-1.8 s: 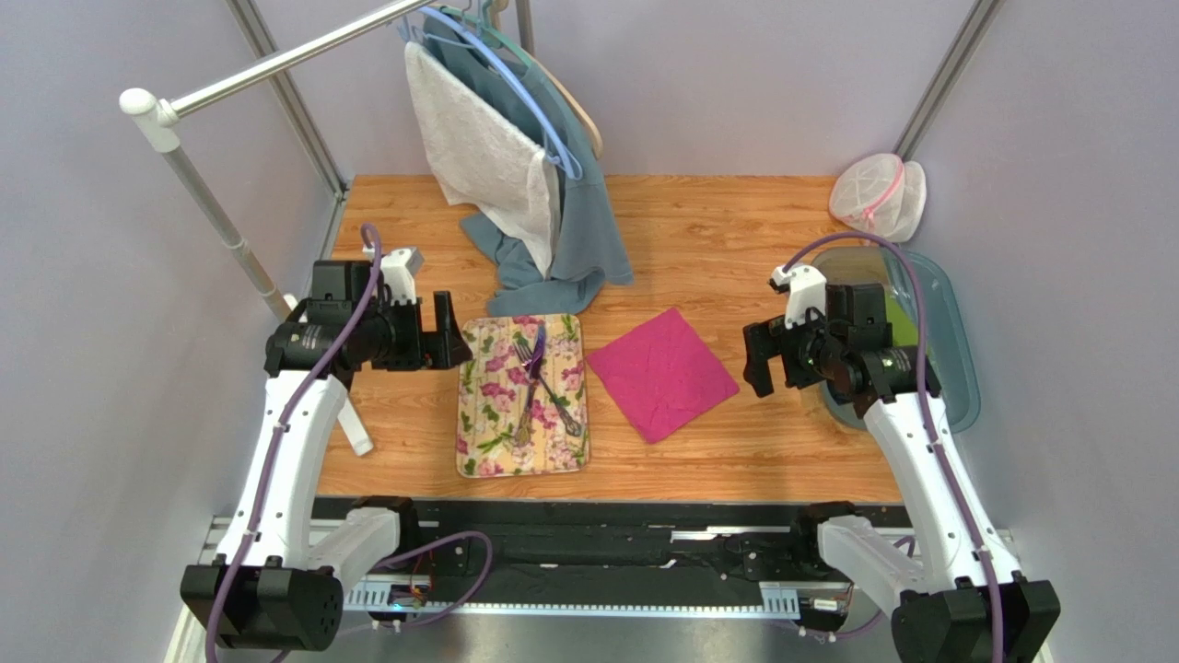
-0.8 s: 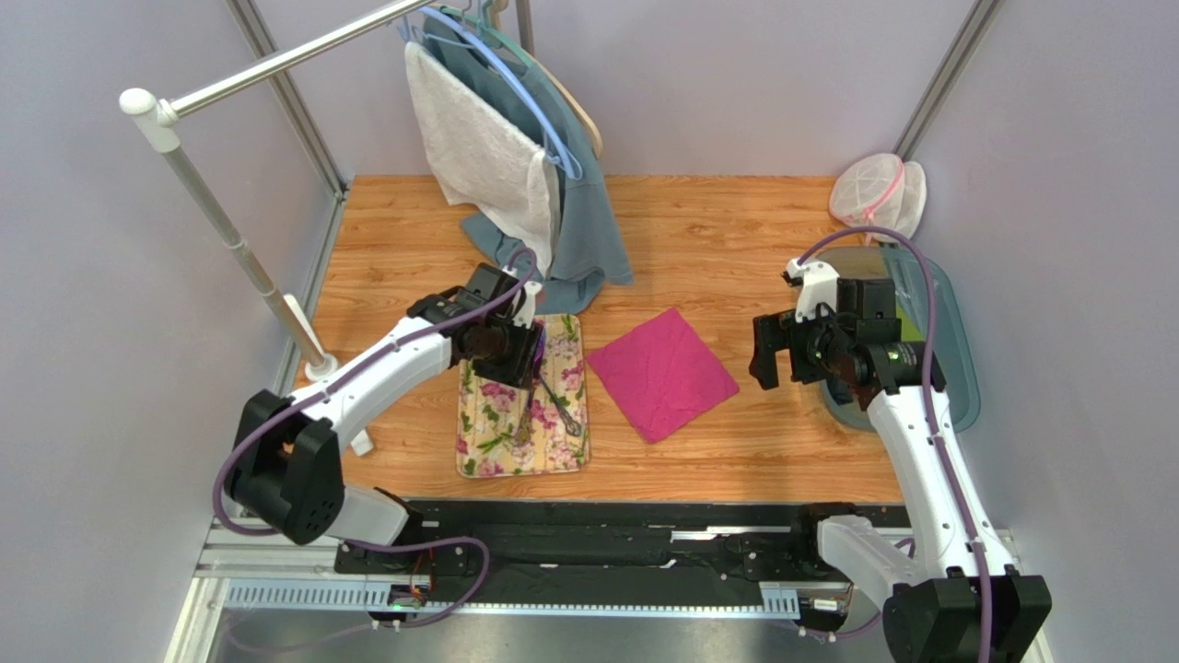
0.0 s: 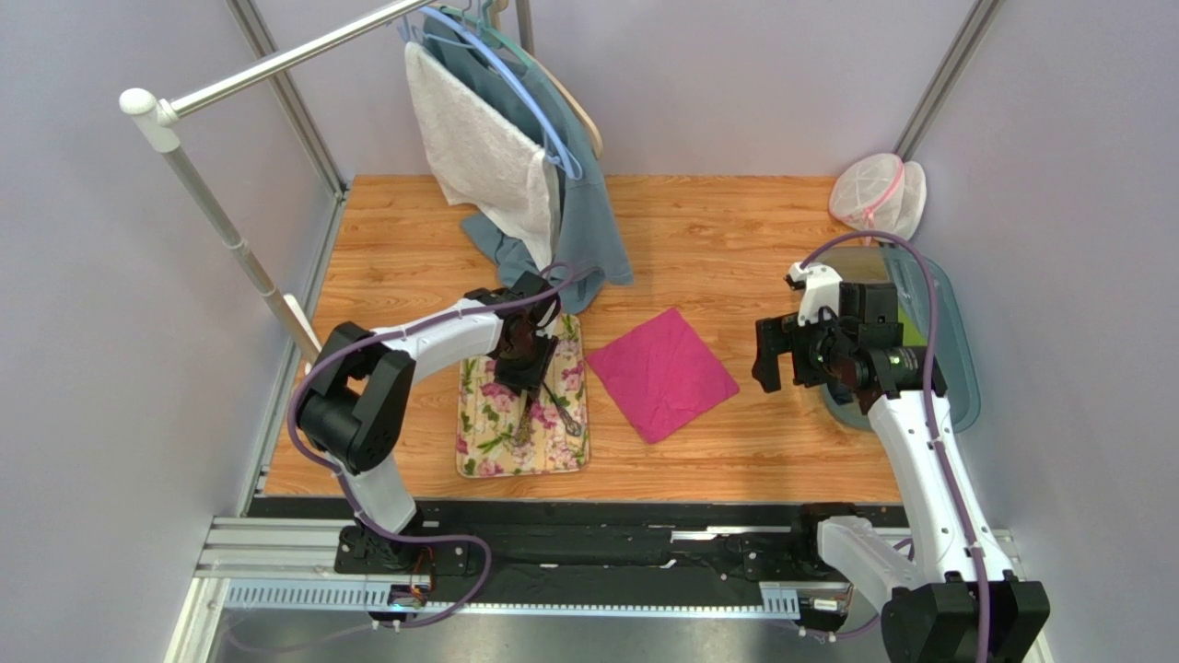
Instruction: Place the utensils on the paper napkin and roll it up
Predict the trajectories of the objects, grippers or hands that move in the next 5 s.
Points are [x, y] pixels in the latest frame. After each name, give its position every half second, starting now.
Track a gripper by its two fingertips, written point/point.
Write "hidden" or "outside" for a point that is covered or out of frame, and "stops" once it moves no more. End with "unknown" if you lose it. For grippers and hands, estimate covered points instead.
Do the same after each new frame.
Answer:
purple-bladed knife: [532, 383] [525, 383] [545, 377] [626, 360] [664, 346] stops
robot's left gripper: [521, 394]/[537, 398] [528, 393]/[528, 393] [540, 388]/[540, 388] [633, 362]/[633, 362] [673, 341]/[673, 341] [671, 350]/[671, 350] [662, 353]/[662, 353] [661, 357]/[661, 357] [653, 354]/[666, 356] [642, 296]/[665, 299] [511, 347]/[540, 348]
robot's right gripper: [755, 373]/[806, 359] [755, 373]/[806, 360] [753, 373]/[804, 360] [752, 373]/[803, 364] [754, 360]/[805, 356] [752, 358]/[803, 355] [751, 358]/[801, 356] [750, 359]/[800, 357] [750, 357]/[800, 356] [753, 337]/[803, 333] [710, 348]/[754, 335]

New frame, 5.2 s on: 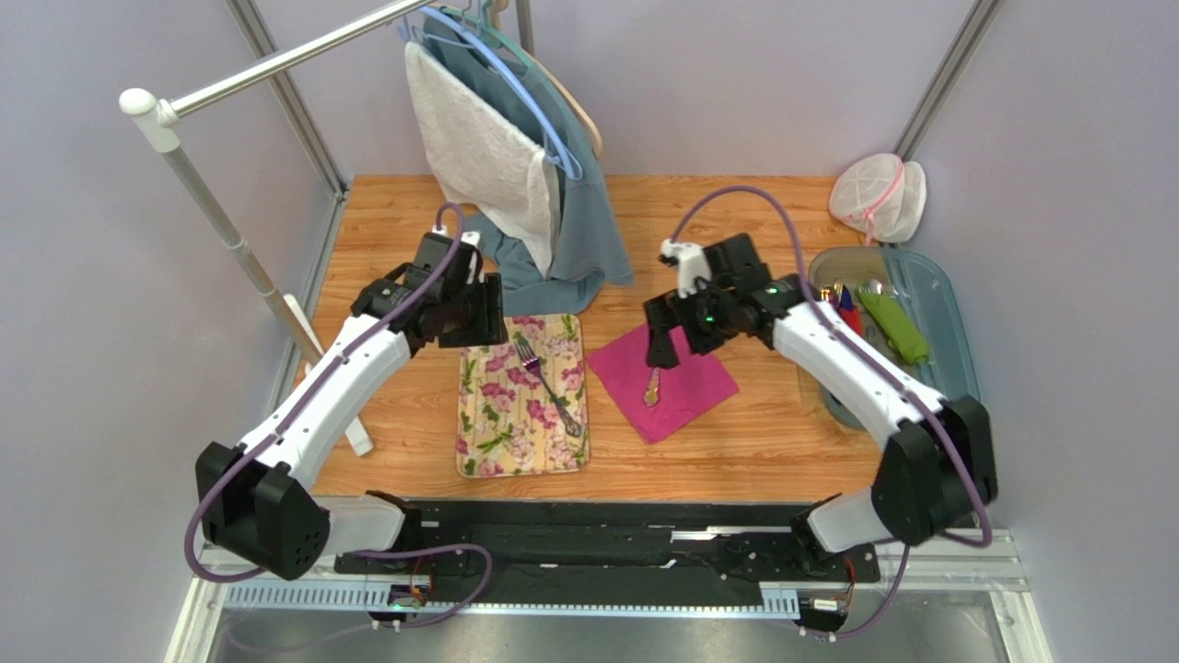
dark metal fork: [547, 385] [547, 385] [547, 385] [547, 385] [561, 378] [642, 344] [695, 357] [681, 349] [672, 348] stops
robot's left gripper: [475, 338]/[505, 336] [420, 342]/[448, 334] [416, 345]/[444, 336] [417, 349]/[444, 340] [413, 344]/[445, 335] [400, 298]/[448, 294] [422, 227]/[471, 243] [432, 226]/[480, 240] [439, 245]/[485, 252] stops
robot's right gripper: [649, 362]/[689, 343] [548, 371]/[573, 355] [538, 394]/[555, 380] [539, 391]/[551, 381] [549, 382]/[549, 382] [639, 346]/[639, 346] [696, 353]/[696, 353] [678, 333]/[678, 333] [673, 342]/[673, 342] stops

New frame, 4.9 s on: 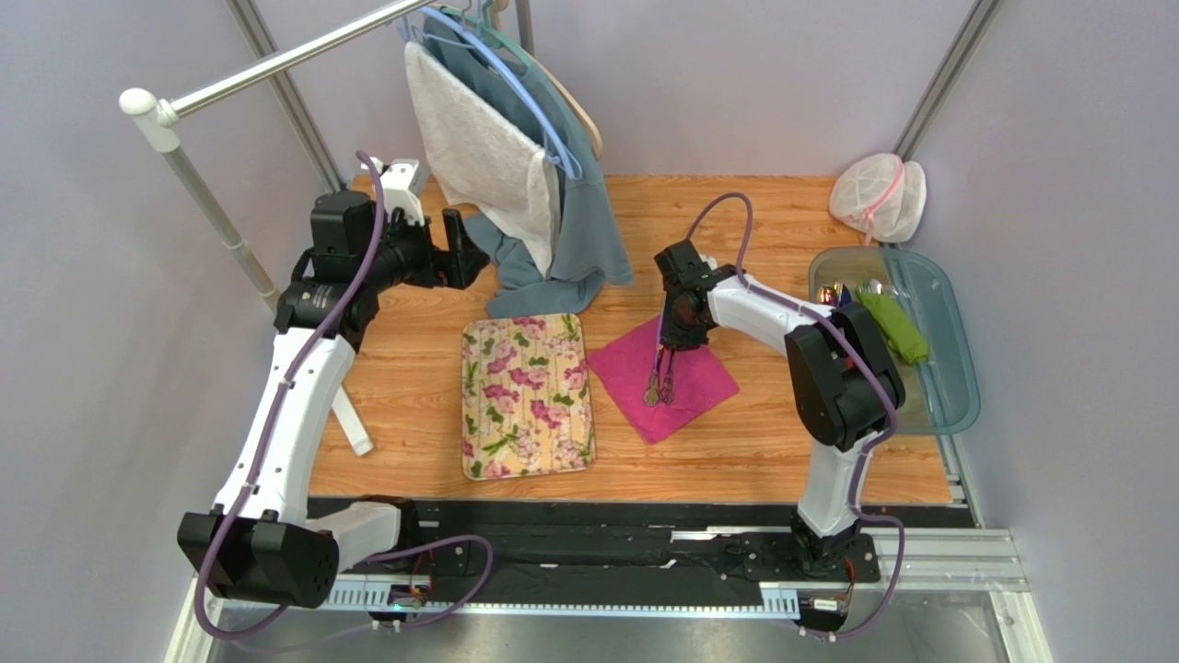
robot's left gripper: [440, 251]/[486, 257] [479, 275]/[516, 309] [600, 375]/[600, 413] [628, 423]/[624, 435] [647, 435]/[640, 452] [656, 434]/[650, 449] [668, 440]/[668, 440] [684, 435]/[684, 435] [681, 405]/[681, 405] [677, 398]/[677, 398] [684, 390]/[684, 390]
robot's right gripper: [669, 346]/[676, 348] [656, 323]/[686, 327] [670, 330]/[707, 332] [664, 363]/[689, 369] [669, 370]/[694, 377] [673, 367]/[698, 375] [677, 368]/[702, 376] [687, 369]/[711, 379] [698, 376]/[707, 380] [704, 401]/[705, 401] [696, 405]/[697, 406]

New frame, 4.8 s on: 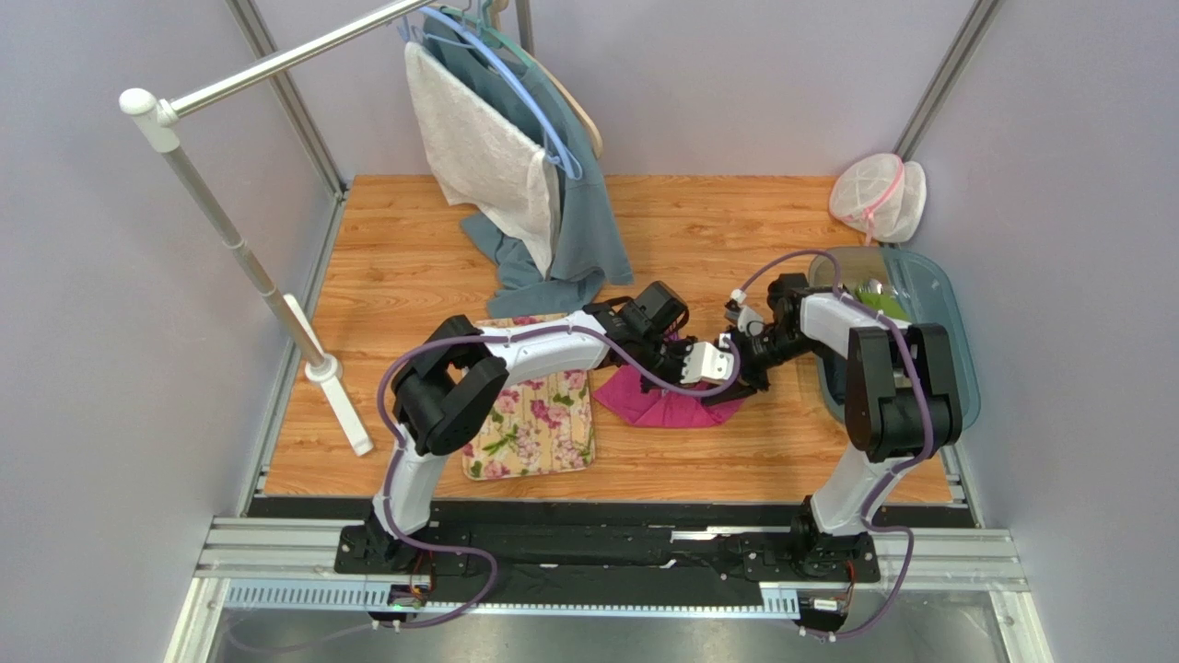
robot's left gripper: [683, 392]/[683, 392] [683, 390]/[683, 390] [660, 362]/[662, 368] [660, 409]/[660, 409] [656, 415]/[656, 415] [648, 418]/[648, 418] [646, 413]/[646, 413] [659, 401]/[659, 401] [657, 414]/[657, 414] stops

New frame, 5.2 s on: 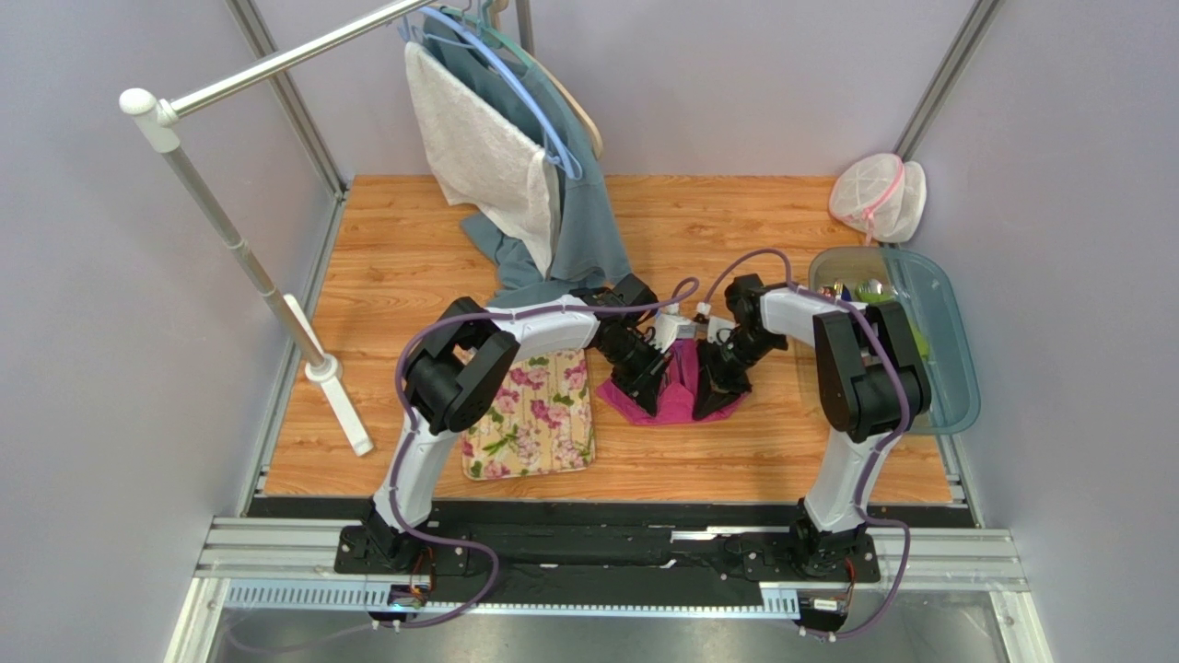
robot's left gripper: [654, 414]/[654, 414] [653, 413]/[653, 413] [653, 413]/[653, 413] [651, 412]/[651, 412] [650, 403]/[655, 406] [664, 388]/[666, 389] stops
robot's right gripper: [696, 416]/[697, 416] [713, 417]/[713, 417] [724, 417]/[724, 417] [705, 394]/[705, 394] [692, 396]/[693, 396] [694, 396]/[695, 396] [695, 383]/[696, 384] [715, 373]/[752, 375] [717, 378]/[756, 381] [713, 371]/[738, 380] [706, 375]/[723, 384]

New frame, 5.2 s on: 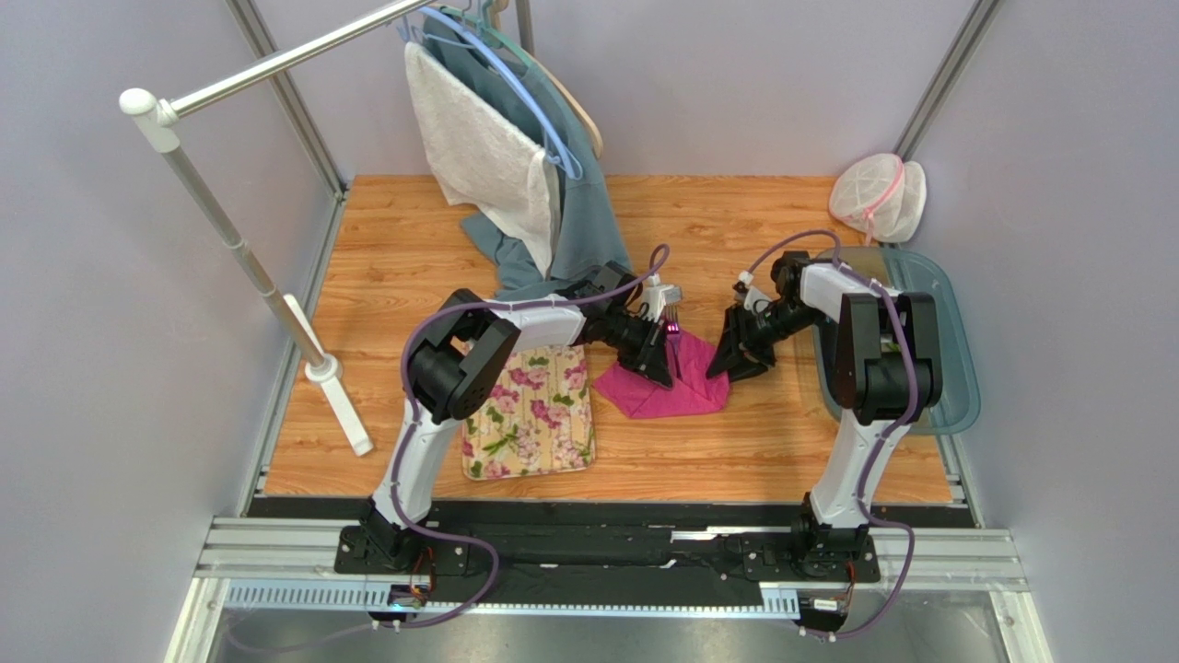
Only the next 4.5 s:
robot's left gripper: [672, 386]/[673, 386] [672, 386]/[672, 386] [672, 386]/[672, 386] [672, 385]/[672, 385] [668, 384]/[669, 385] [659, 391]/[659, 391] [658, 391]/[658, 391] [654, 391]/[654, 391] [628, 368]/[637, 370] [646, 363]/[650, 368]
robot's right gripper: [708, 376]/[717, 382] [702, 378]/[705, 380] [687, 380]/[688, 380] [681, 385]/[681, 386] [681, 387]/[682, 387] [679, 386]/[679, 386] [668, 386]/[668, 386] [661, 383]/[668, 388] [650, 371]/[666, 388] [648, 369]/[666, 387]

